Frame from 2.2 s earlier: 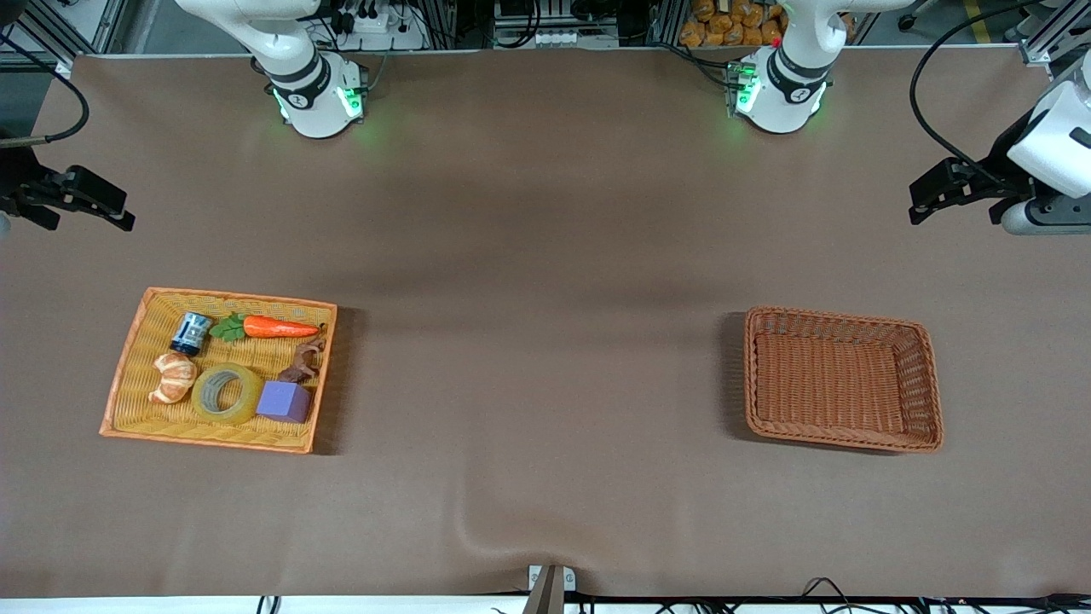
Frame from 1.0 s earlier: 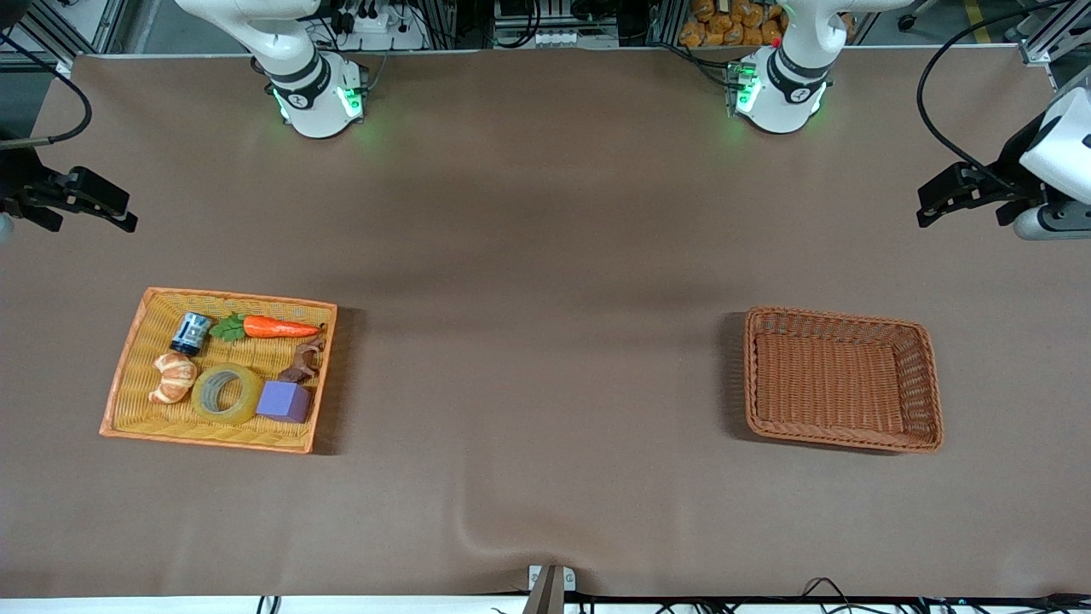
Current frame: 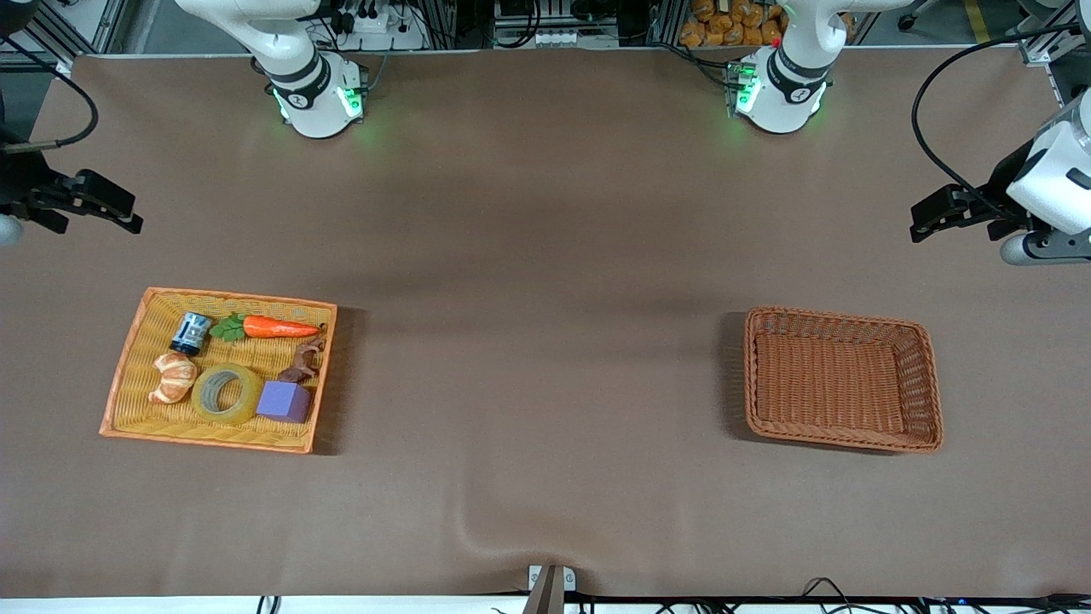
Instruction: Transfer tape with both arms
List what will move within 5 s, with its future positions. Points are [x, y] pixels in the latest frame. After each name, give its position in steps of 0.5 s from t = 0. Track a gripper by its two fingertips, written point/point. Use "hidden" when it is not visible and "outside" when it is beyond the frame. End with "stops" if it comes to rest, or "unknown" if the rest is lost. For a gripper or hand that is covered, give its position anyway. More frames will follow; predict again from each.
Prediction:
yellow tape roll: [227, 394] [227, 394] [227, 394] [227, 394] [227, 394] [227, 393] [222, 391] [206, 396] [258, 378] [424, 333] [530, 307]
robot's left gripper: [916, 236]/[987, 234] [912, 241]/[982, 238] [909, 242]/[979, 240] [905, 241]/[976, 239] [907, 240]/[978, 239] [908, 238]/[980, 237] [907, 238]/[979, 237] [898, 244]/[969, 243] stops
robot's right gripper: [68, 227]/[137, 227] [115, 255]/[179, 253] [172, 317]/[228, 316] [146, 399]/[197, 401] [165, 408]/[212, 408] [191, 383]/[226, 383] [203, 385]/[214, 385] [152, 399]/[164, 397] [210, 387]/[223, 384] [395, 334]/[407, 334] [509, 295]/[520, 297]

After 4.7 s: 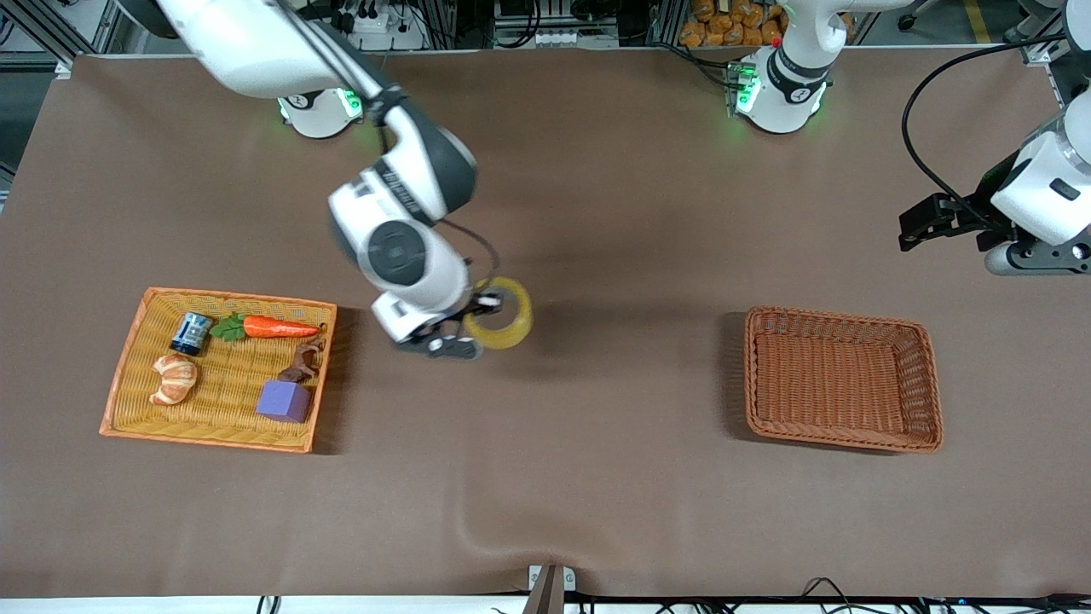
yellow tape roll: [498, 314] [555, 301] [567, 302] [568, 302] [568, 302] [568, 302] [568, 302] [568, 302] [568, 302] [568, 302] [585, 309]
robot's left gripper: [905, 245]/[976, 245] [898, 244]/[969, 244] [865, 239]/[934, 244] [815, 241]/[883, 248] [700, 251]/[763, 263] [607, 272]/[662, 279] [584, 289]/[633, 292] [574, 294]/[620, 294] [568, 294]/[612, 293] [574, 299]/[606, 298] [588, 305]/[599, 304]
robot's right gripper: [466, 307]/[477, 308] [526, 294]/[537, 296] [532, 293]/[558, 297] [478, 311]/[526, 317] [344, 340]/[396, 343] [217, 322]/[276, 321] [109, 280]/[174, 276] [50, 228]/[122, 225] [47, 226]/[119, 225] [39, 222]/[111, 220] [50, 227]/[120, 225]

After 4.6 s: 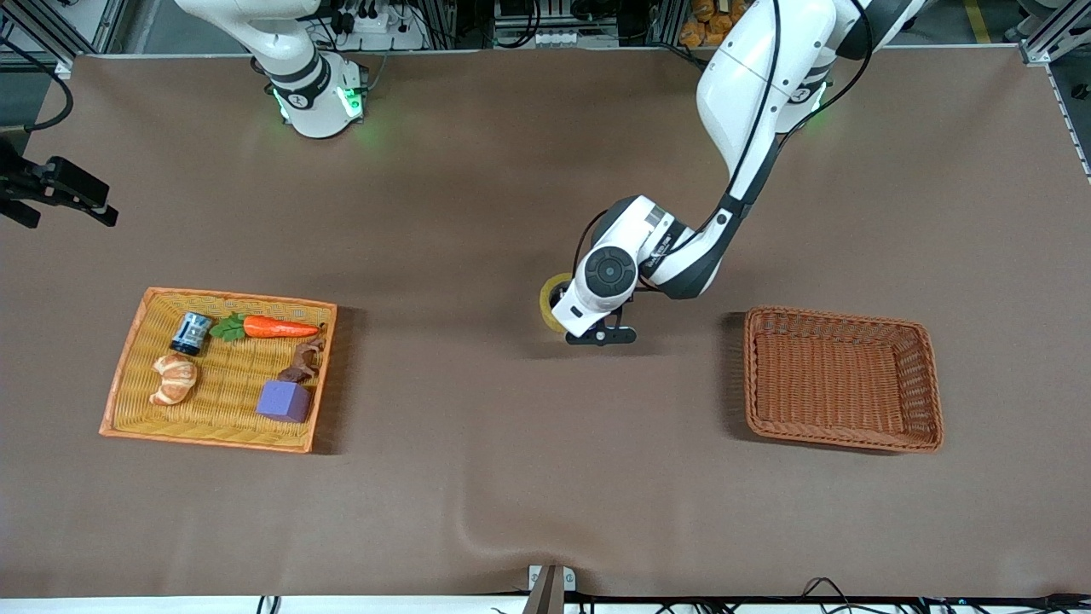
yellow tape roll: [568, 302] [593, 312] [618, 322] [722, 324] [820, 339] [851, 344] [852, 354] [838, 369] [824, 384] stops
robot's left gripper: [579, 300]/[602, 299] [591, 310]/[601, 309] [635, 321]/[647, 320] [741, 323]/[754, 323] [840, 341]/[854, 341] [866, 345]/[880, 345] [889, 351]/[902, 350] [848, 380]/[860, 379] [840, 384]/[865, 383] [893, 378]/[953, 375] [935, 285]/[1009, 283]
robot's right gripper: [40, 221]/[112, 220] [52, 230]/[121, 229] [57, 238]/[122, 237] [49, 237]/[115, 236] stops

